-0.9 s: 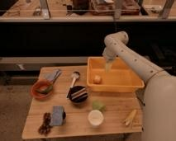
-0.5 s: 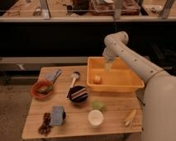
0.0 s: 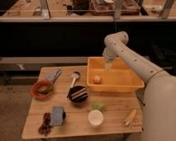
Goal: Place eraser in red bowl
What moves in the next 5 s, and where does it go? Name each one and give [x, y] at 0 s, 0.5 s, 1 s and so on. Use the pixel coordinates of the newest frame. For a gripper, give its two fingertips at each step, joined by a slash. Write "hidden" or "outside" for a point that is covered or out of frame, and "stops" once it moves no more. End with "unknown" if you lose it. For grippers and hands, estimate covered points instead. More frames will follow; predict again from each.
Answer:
robot's right gripper: [106, 70]/[103, 55] [106, 70]/[103, 55] [106, 70]/[103, 55] [106, 70]/[103, 55] [103, 74]/[99, 59] [101, 85]/[93, 69] [94, 88]/[83, 73] [90, 93]/[80, 79] [88, 96]/[77, 83] [87, 96]/[78, 83] [85, 93]/[81, 87]

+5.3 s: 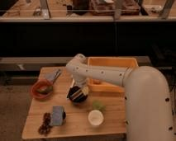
black striped eraser: [77, 94] [77, 90] [78, 85] [74, 81] [65, 79] [55, 77] [48, 77] [45, 79] [42, 85] [41, 86] [42, 86]
robot's right gripper: [84, 93]/[81, 87] [84, 87]/[83, 86] [86, 80]/[85, 78] [80, 73]/[79, 71] [64, 70]/[63, 68] [55, 70]/[53, 68] [53, 70]/[51, 69] [49, 74]/[47, 72] [45, 77]/[43, 76] [48, 81]/[39, 75] [50, 83]/[36, 74]

